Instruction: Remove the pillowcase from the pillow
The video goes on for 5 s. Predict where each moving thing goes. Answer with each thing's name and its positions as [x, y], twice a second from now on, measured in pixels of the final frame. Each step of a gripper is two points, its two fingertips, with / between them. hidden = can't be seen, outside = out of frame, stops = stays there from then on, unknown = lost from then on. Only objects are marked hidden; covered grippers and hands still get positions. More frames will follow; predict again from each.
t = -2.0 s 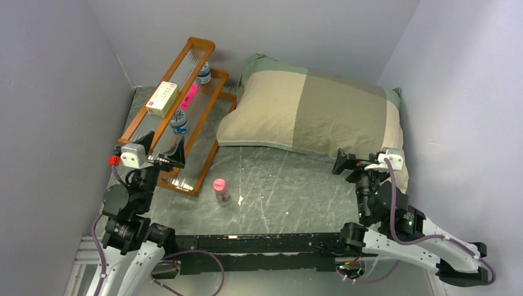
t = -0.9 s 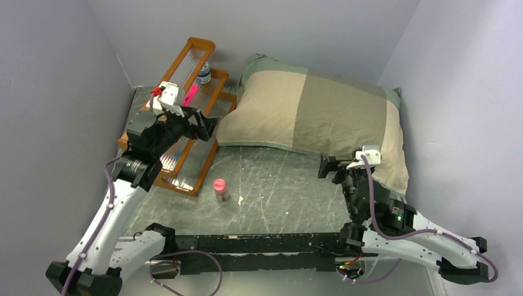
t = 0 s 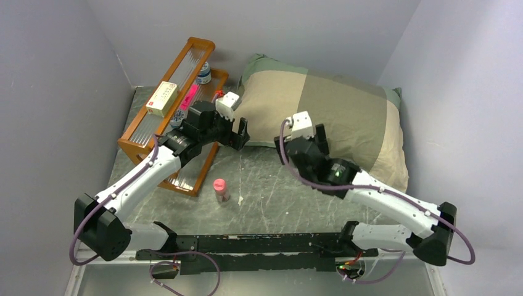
pillow in patchwork pillowcase: [317, 114] [317, 114] [317, 114] [317, 116] [319, 120] [319, 127] [315, 134] [314, 137] stops
robot's left gripper: [230, 126]/[249, 137] [232, 125]/[250, 137] [237, 115]/[255, 128] [247, 114]/[263, 126] [257, 126]/[257, 126] [269, 150]/[269, 150] [293, 177]/[293, 177] [295, 167]/[299, 177] [260, 101]/[275, 114] [267, 113]/[279, 123] [273, 127]/[273, 127]
robot's right gripper: [287, 145]/[314, 137] [313, 134]/[339, 137] [325, 137]/[351, 145] [321, 142]/[345, 149] [312, 144]/[336, 150] [309, 144]/[333, 148] [313, 146]/[338, 149] [315, 142]/[341, 146] [318, 142]/[342, 148] [312, 149]/[335, 155] [305, 151]/[323, 157]

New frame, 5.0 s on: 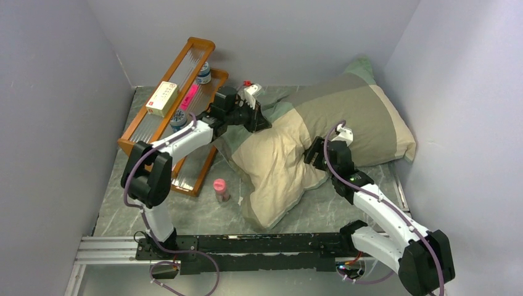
pillow in patchwork pillowcase: [314, 138] [317, 137] [307, 143] [304, 153] [298, 153] stops
robot's left gripper: [272, 127]/[272, 127] [276, 128]/[276, 128] [287, 139]/[287, 139] [303, 160]/[303, 160] [290, 165]/[290, 165] [273, 158]/[274, 159] [253, 140]/[269, 149] [230, 132]/[250, 139] [225, 142]/[244, 147] [227, 146]/[246, 151] [218, 144]/[236, 146]
robot's right gripper: [305, 152]/[322, 156] [317, 148]/[317, 148] [325, 137]/[326, 138] [328, 134]/[329, 134] [318, 129]/[318, 129] [308, 128]/[319, 130] [306, 128]/[326, 131] [307, 130]/[329, 132] [310, 133]/[333, 134] stops

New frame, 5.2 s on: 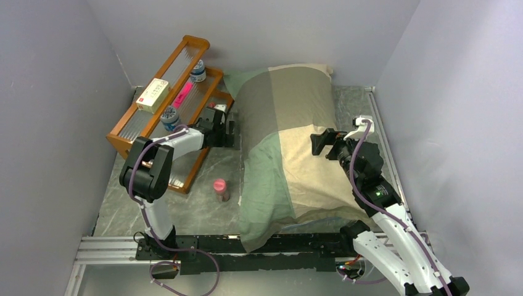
wooden shelf rack: [170, 114] [161, 111] [157, 109] stops
small cream box: [154, 95] [142, 91] [136, 88] stops
blue and white jar: [171, 119] [159, 114] [154, 112] stops
blue and white jar: [198, 70] [191, 68] stops
flat pink packet: [182, 95] [174, 93] [171, 92] stops
small pink-capped bottle: [221, 191] [221, 191] [221, 191] [221, 191] hidden hidden hidden [216, 162] hidden hidden hidden
robot's left gripper: [212, 142]/[231, 143] [200, 138]/[218, 137] [211, 124]/[231, 125] [230, 170]/[247, 180] [229, 207]/[246, 219] [222, 193]/[242, 203] [212, 161]/[233, 163] [224, 156]/[245, 158] [226, 161]/[246, 161] [210, 143]/[230, 140] [206, 141]/[225, 138]

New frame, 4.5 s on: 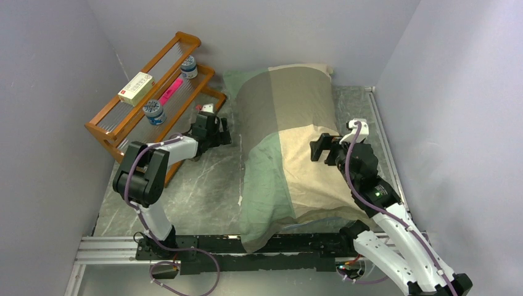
pillow in patchwork pillowcase: [295, 153] [295, 153] [295, 153] [295, 153] [293, 153] [291, 153] [288, 151] [281, 150] [273, 153] stops
small cream box: [136, 88] [133, 87] [129, 85] stops
robot's left gripper: [210, 141]/[229, 138] [205, 142]/[224, 138] [205, 141]/[224, 137] [221, 136]/[240, 135] [251, 154]/[268, 160] [257, 161]/[272, 167] [260, 151]/[261, 151] [249, 138]/[249, 138] [240, 138]/[240, 138] [237, 138]/[237, 138] [235, 138]/[235, 138]
robot's right gripper: [312, 142]/[336, 142] [313, 141]/[338, 142] [313, 142]/[339, 143] [316, 143]/[342, 146] [305, 149]/[327, 149] [297, 147]/[298, 147] [291, 145]/[291, 145] [280, 142]/[280, 142] [275, 152]/[287, 148] [289, 130]/[309, 129] [301, 108]/[323, 113]

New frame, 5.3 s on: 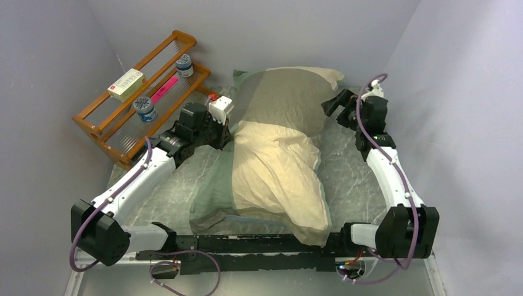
pillow in patchwork pillowcase: [270, 153] [270, 153] [268, 152] [263, 150] [257, 148] [256, 147] [256, 147] [255, 146] [255, 143] [281, 141] [286, 139]
robot's left gripper: [232, 137]/[232, 137] [233, 138]/[233, 138] [232, 139]/[233, 140] [234, 124]/[249, 136] [249, 118]/[266, 133] [284, 137]/[302, 158] [287, 146]/[306, 166] [276, 157]/[286, 166] [281, 154]/[281, 154] [300, 139]/[301, 140] [300, 139]/[300, 140]
robot's right gripper: [321, 104]/[339, 114] [312, 118]/[322, 129] [300, 119]/[303, 124] [293, 117]/[293, 117] [288, 113]/[288, 113] [285, 113]/[285, 113] [284, 114]/[284, 114] [283, 116]/[283, 116] [284, 109]/[285, 109] [297, 92]/[297, 92] [309, 92]/[309, 92]

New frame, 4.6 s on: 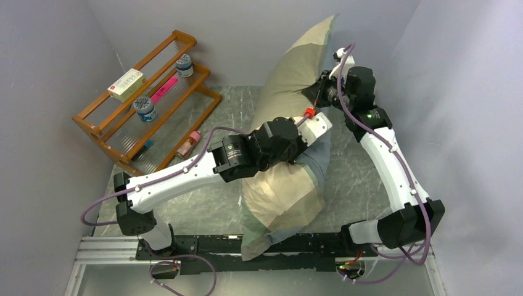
pillow in patchwork pillowcase: [289, 141] [284, 139] [279, 137] [275, 136] [272, 136] [268, 135] [268, 133] [287, 135] [298, 139] stops
robot's left gripper: [305, 139]/[305, 140] [290, 135]/[291, 135] [269, 129]/[270, 130] [262, 129]/[262, 129] [260, 128]/[261, 129] [252, 128]/[253, 128] [251, 127]/[251, 127] [264, 132]/[264, 132] [271, 123]/[271, 123] [255, 108]/[263, 112] [229, 107]/[250, 117]
robot's right gripper: [304, 90]/[305, 90] [300, 92]/[301, 91] [276, 84]/[288, 81] [315, 92]/[327, 97] [308, 104]/[318, 112] [292, 105]/[294, 106] [298, 99]/[298, 99] [316, 86]/[316, 86] [332, 93]/[333, 93] [317, 96]/[326, 97] [288, 112]/[307, 107]

